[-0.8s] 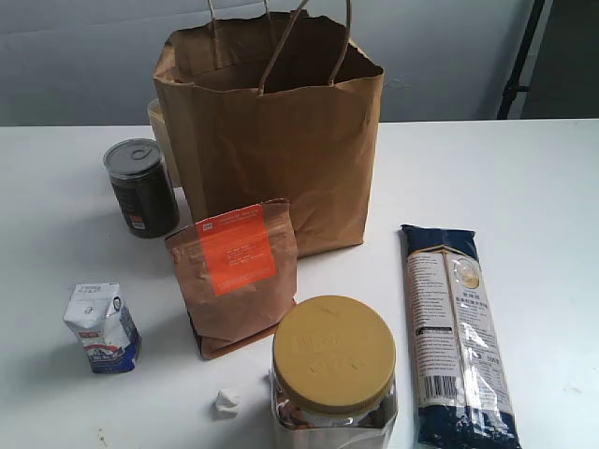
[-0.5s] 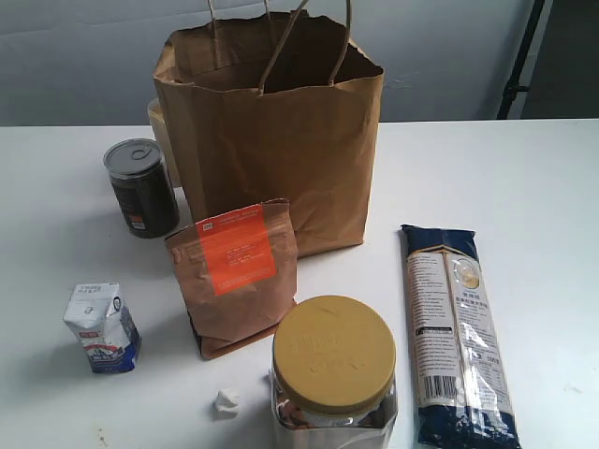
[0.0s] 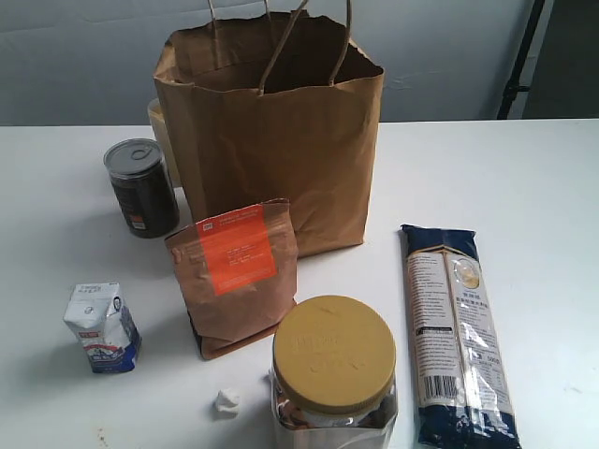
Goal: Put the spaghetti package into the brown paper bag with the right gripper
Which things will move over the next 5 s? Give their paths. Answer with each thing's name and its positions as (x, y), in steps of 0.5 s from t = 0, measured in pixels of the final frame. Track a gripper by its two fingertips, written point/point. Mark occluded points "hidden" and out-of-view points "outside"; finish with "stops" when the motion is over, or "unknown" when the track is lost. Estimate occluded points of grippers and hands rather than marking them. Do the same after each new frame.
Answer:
blue and white spaghetti package: (458, 333) (458, 333) (458, 333) (458, 333) (460, 330) (470, 286) (485, 131) (398, 11) (304, 9) (270, 17) (285, 80)
robot's right gripper: outside (520, 309)/(592, 317) (418, 294)/(498, 299) (407, 302)/(482, 303) (423, 300)/(466, 302) (447, 251)/(478, 255) (518, 60)/(553, 68) outside outside outside (241, 35)/(269, 18)

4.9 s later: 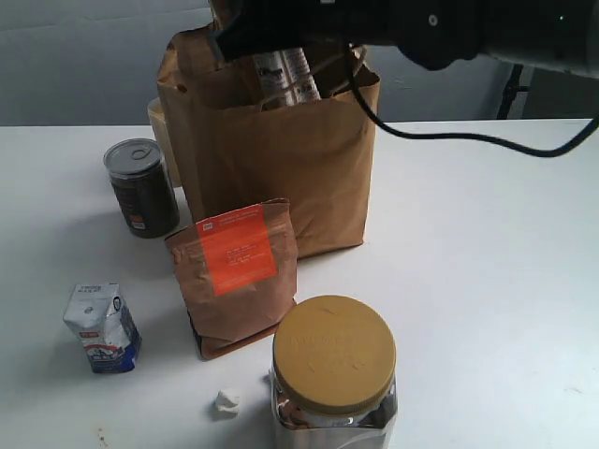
brown paper bag with handles: (272, 140) (279, 151) (285, 162) (291, 172) stops
robot's right gripper: (236, 9)/outside (251, 48)/(278, 32) (283, 68)/(329, 45) (283, 14)/outside outside (521, 79)/(521, 79) (549, 235)/(549, 235) outside outside stops

